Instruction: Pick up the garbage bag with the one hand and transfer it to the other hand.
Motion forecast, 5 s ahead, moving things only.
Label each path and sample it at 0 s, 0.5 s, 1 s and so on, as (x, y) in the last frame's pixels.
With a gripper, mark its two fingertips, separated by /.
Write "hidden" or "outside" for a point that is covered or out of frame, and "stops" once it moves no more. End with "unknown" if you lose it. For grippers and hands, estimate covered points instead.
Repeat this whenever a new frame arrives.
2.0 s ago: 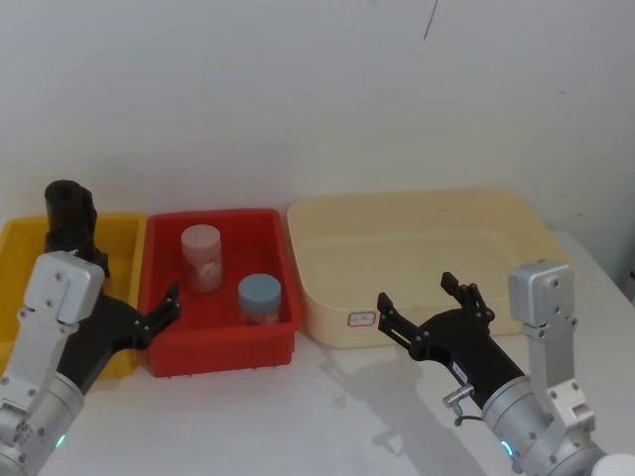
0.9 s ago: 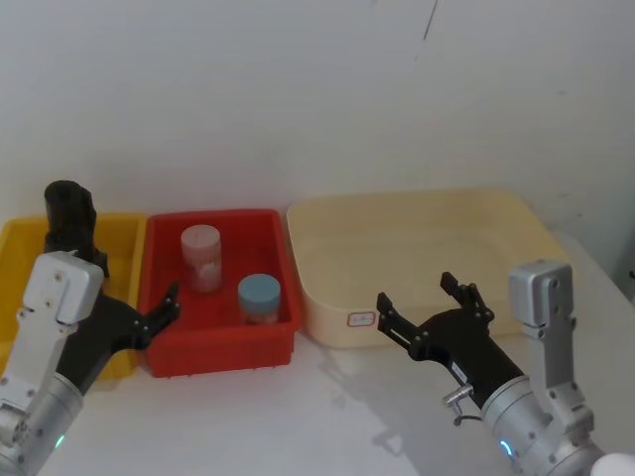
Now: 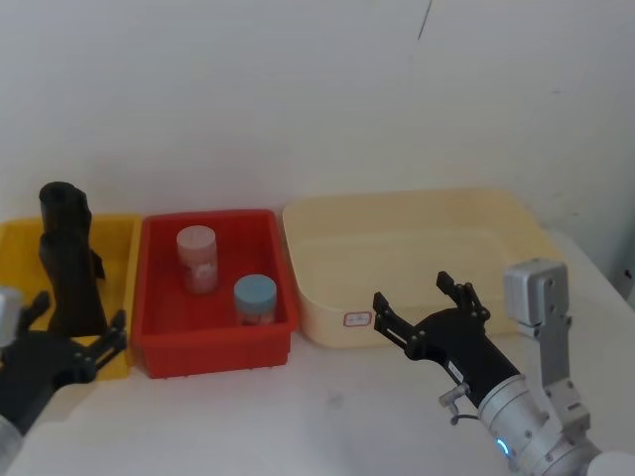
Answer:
black garbage bag roll: (72, 289) (72, 289) (72, 288) (70, 286) (68, 283) (68, 272) (76, 232) (121, 188) (182, 178) (220, 173) (258, 168)
left gripper: (44, 296)/(121, 313) (3, 284)/(77, 299) (9, 267)/(82, 290) (23, 257)/(92, 279) (41, 254)/(96, 270) (47, 241)/(93, 257) (53, 197)/(98, 212) (97, 151)/(141, 162) (163, 141)/(203, 153) (203, 136)/(242, 149) (244, 131)/(280, 144)
right gripper: (378, 296)/(442, 275) (378, 296)/(442, 275) (378, 296)/(442, 275) (378, 296)/(442, 275) (378, 296)/(442, 275) (379, 296)/(443, 275) (381, 296)/(446, 276) (382, 296)/(446, 276) (376, 294)/(440, 273) (363, 289)/(425, 266) (349, 284)/(410, 259)

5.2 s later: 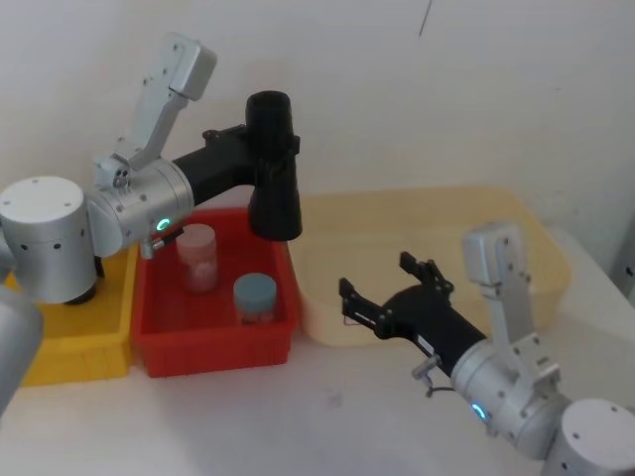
black garbage bag roll: (273, 166) (276, 166) (277, 166) (278, 166) (278, 166) (279, 167) (280, 167) (279, 168) (278, 168) (278, 169) (291, 164)
left gripper: (260, 129)/(296, 143) (263, 128)/(299, 142) (264, 128)/(300, 142) (265, 128)/(301, 142) (265, 128)/(301, 142) (265, 128)/(301, 142) (266, 128)/(302, 142) (267, 128)/(304, 142) (269, 128)/(305, 143) (268, 125)/(309, 143) (262, 121)/(311, 144)
right gripper: (343, 282)/(404, 256) (311, 264)/(371, 237) (279, 254)/(339, 224) (258, 245)/(317, 214) (253, 229)/(312, 203) (248, 213)/(307, 191) (246, 206)/(306, 187) (247, 203)/(300, 188) (249, 201)/(293, 189) (249, 200)/(291, 189) (265, 196)/(306, 185)

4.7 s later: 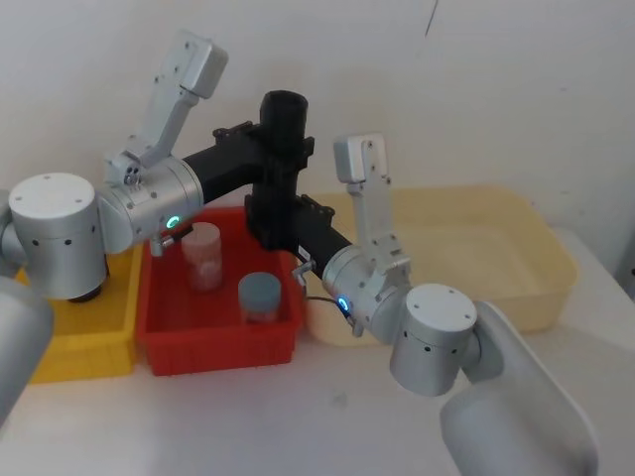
black garbage bag roll: (278, 169) (300, 161) (334, 166) (351, 196) (363, 231) (371, 255) (375, 263) stops
left gripper: (266, 123)/(311, 144) (260, 120)/(311, 145) (244, 117)/(298, 140) (211, 127)/(269, 146) (174, 140)/(235, 156) (138, 155)/(202, 168) (104, 175)/(172, 185) (97, 179)/(164, 189) stops
right gripper: (249, 200)/(291, 189) (275, 192)/(316, 182) (310, 197)/(350, 185) (333, 208)/(375, 193) (352, 222)/(398, 203) (362, 231)/(413, 209) (359, 234)/(416, 209) (313, 244)/(367, 214) (274, 254)/(326, 219) (262, 267)/(311, 228) (249, 279)/(296, 238)

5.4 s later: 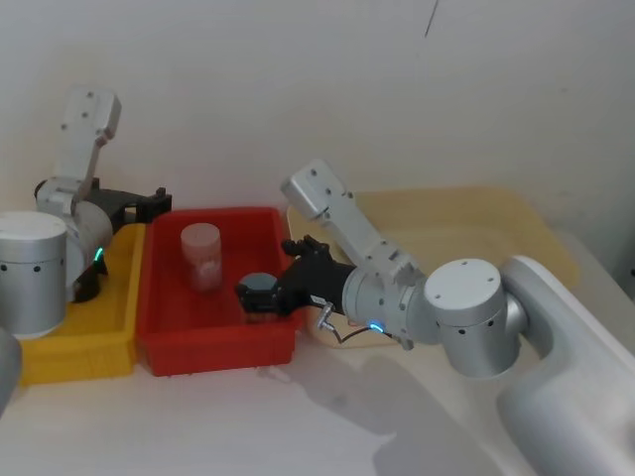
clear jar with blue lid: (258, 303) (258, 303) (258, 303) (259, 301) (258, 288) (261, 244) (301, 217) (336, 244) (331, 288) stops
left gripper: (95, 182)/(163, 192) (95, 182)/(163, 192) (95, 182)/(163, 192) (95, 182)/(163, 192) (92, 183)/(159, 193) (90, 183)/(157, 193) (90, 183)/(157, 193) (90, 183)/(157, 193) (90, 183)/(157, 193) (95, 181)/(162, 192) (110, 175)/(176, 189)
right gripper: (239, 289)/(285, 245) (238, 303)/(282, 260) (234, 308)/(278, 266) (236, 300)/(272, 267) (236, 281)/(268, 253) (241, 228)/(277, 205) (283, 187)/(323, 171) (329, 181)/(375, 169) (343, 186)/(397, 176) (339, 186)/(397, 177) (328, 196)/(388, 184)

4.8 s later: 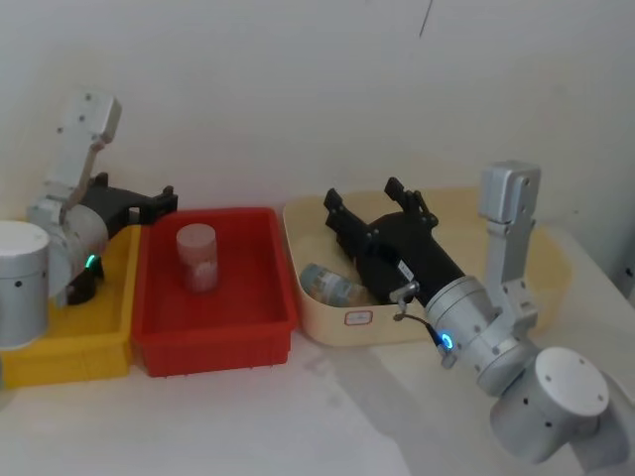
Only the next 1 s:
left gripper: (103, 178)/(170, 189) (121, 171)/(186, 189) (134, 169)/(196, 190)

